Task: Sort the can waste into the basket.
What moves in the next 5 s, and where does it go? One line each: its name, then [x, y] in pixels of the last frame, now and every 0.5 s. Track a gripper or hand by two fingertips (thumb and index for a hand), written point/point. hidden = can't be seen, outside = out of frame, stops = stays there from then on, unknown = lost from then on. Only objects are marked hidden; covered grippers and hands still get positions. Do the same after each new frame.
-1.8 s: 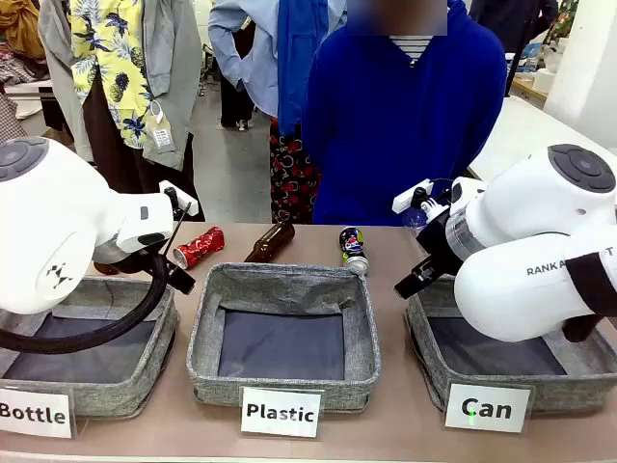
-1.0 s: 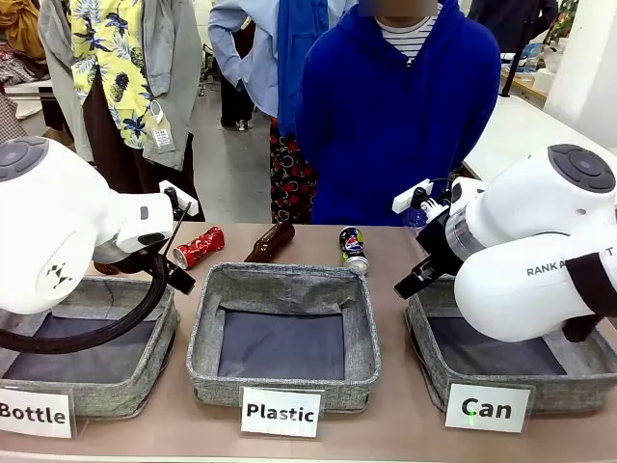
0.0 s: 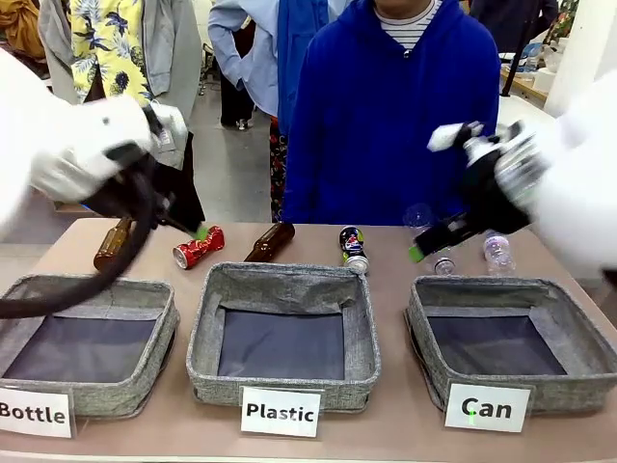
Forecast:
dark brown glass bottle: [269, 245] [269, 245] [269, 245] [269, 245] [268, 246] [266, 219] [257, 180] [207, 195] [144, 268] [125, 334] [120, 344]
hand on the left: outside outside [330, 185]/[324, 191] [314, 211]/[298, 214] [298, 237]/[271, 237] [288, 222]/[258, 214] [281, 187]/[249, 165] [235, 207]/[193, 179] [176, 268]/[127, 264] [158, 313]/[111, 326] [158, 293]/[123, 308]
robot's left gripper: [203, 238]/[162, 225] [50, 179]/[40, 201] outside outside [61, 201]/[30, 225] [144, 216]/[107, 209] [152, 219]/[122, 213] [7, 174]/[7, 179] outside outside outside
robot's right gripper: [449, 243]/[411, 256] [574, 215]/[560, 185] outside outside stops

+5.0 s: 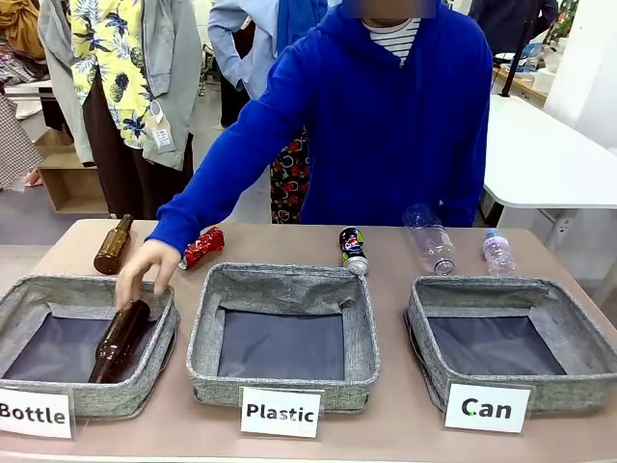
crushed red can: [199, 248] [199, 248] [199, 248] [199, 248] [199, 248] [199, 248] [199, 248] [191, 225] [107, 179] hidden [3, 147]
hand on the left: [158, 293]/[123, 308] [262, 153]/[256, 161] [314, 200]/[309, 208] outside outside outside [304, 227]/[293, 231] [298, 191]/[293, 198] [264, 169]/[260, 177] [165, 205]/[147, 209] [139, 251]/[100, 240]
robot's left gripper: outside outside [51, 174]/[22, 178] [173, 212]/[145, 199] [199, 237]/[178, 221] [209, 264]/[190, 249] [205, 263]/[202, 260] [207, 255]/[200, 249] [150, 200]/[150, 200] outside outside

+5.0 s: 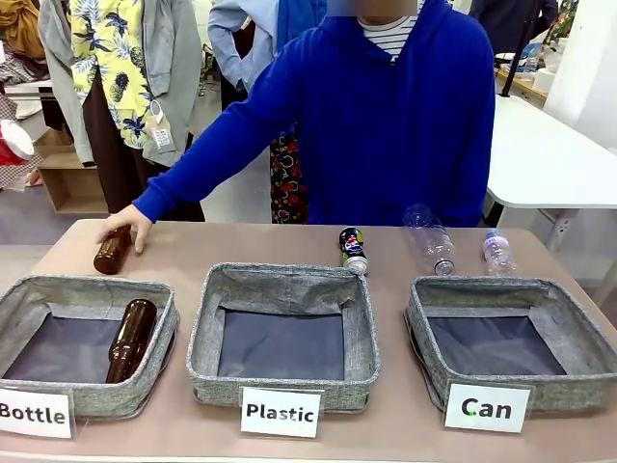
amber glass bottle: [114, 246] [115, 239] [86, 223] [74, 300] [81, 315] [89, 330] [94, 342] stops
crushed red can: [3, 147] [149, 133] [468, 270] [532, 286] [520, 312] [507, 339] [498, 360] stops
hand on the left: [139, 251]/[100, 240] [130, 248]/[102, 231] [111, 227]/[64, 216] [102, 289]/[71, 280] outside outside outside outside outside outside outside
robot's left gripper: outside [174, 178]/[174, 178] [453, 298]/[453, 298] [529, 315]/[529, 315] [526, 313]/[526, 312] [519, 317]/[523, 302] [516, 309]/[524, 274] [455, 238]/[461, 204] [266, 155]/[262, 133] [53, 180]/[67, 192] outside/[3, 234]
robot's right gripper: outside outside outside outside outside outside outside outside outside [497, 217]/[489, 177] [551, 223]/[545, 179]

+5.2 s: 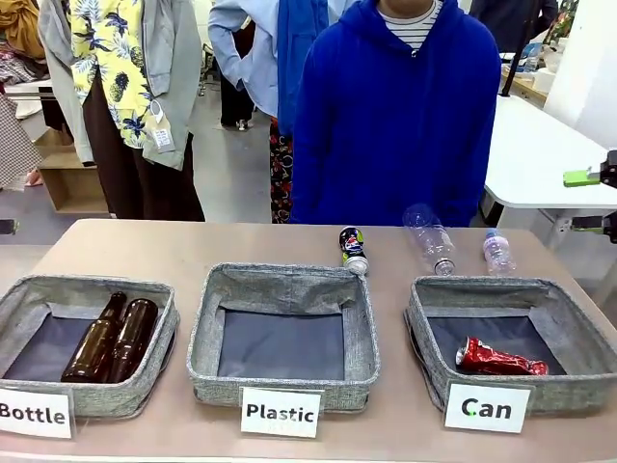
small plastic bottle with pink label: [498, 256] [498, 256] [498, 256] [468, 222] [410, 223] [336, 291] [300, 332] [272, 345] [270, 354] [276, 365] [278, 366]
hand on the right: outside [454, 193]/[463, 204] [474, 240]/[495, 251] [453, 214]/[472, 231] [400, 212]/[419, 232] [327, 277]/[351, 304] [316, 302]/[349, 332] [381, 259]/[407, 279] [444, 213]/[450, 220] [431, 219]/[439, 225] outside
robot's right gripper: [564, 225]/[558, 181] [543, 225]/[537, 182] [543, 226]/[536, 183] [518, 207]/[489, 183] outside outside outside [553, 217]/[536, 192] [602, 219]/[586, 191] [514, 211]/[479, 200] [443, 228]/[399, 232]

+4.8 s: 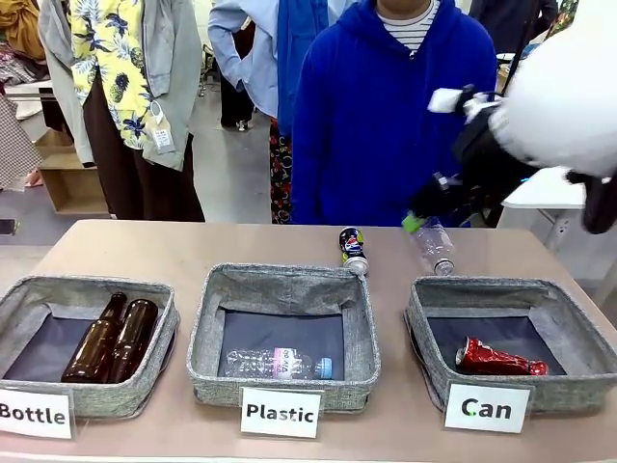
large clear plastic bottle: [430, 239] [430, 239] [430, 239] [430, 239] [430, 240] [431, 240] [386, 191] [329, 191] [303, 232] [296, 273] [289, 314]
hand on the left: outside outside outside [368, 163]/[362, 175] [404, 193]/[402, 207] [441, 223]/[442, 240] [392, 171]/[387, 210] [333, 167]/[335, 204] [315, 177]/[321, 202] [319, 167]/[320, 186] [322, 157]/[319, 170]
robot's right gripper: [452, 224]/[408, 227] [452, 223]/[408, 226] [393, 210]/[341, 220] [391, 185]/[339, 192] [586, 228]/[520, 232] [603, 237]/[536, 238] [599, 223]/[567, 218] outside outside [518, 210]/[483, 167] [476, 211]/[433, 180]

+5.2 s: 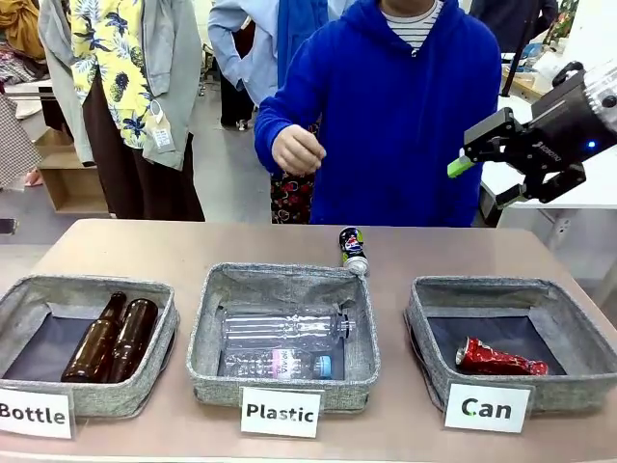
black Pepsi can: [353, 251] [353, 251] [353, 251] [353, 251] [353, 251] [353, 251] [353, 251] [358, 252] [417, 254] [477, 257] [489, 288]
robot's right gripper: [491, 205]/[448, 174] [442, 205]/[389, 196] [400, 209]/[354, 215] [403, 206]/[356, 210] [375, 220]/[336, 224] [366, 240]/[330, 243] [357, 255]/[346, 257] [356, 258]/[354, 258] [381, 228]/[366, 233] [467, 256]/[463, 268] [475, 276]/[488, 306]

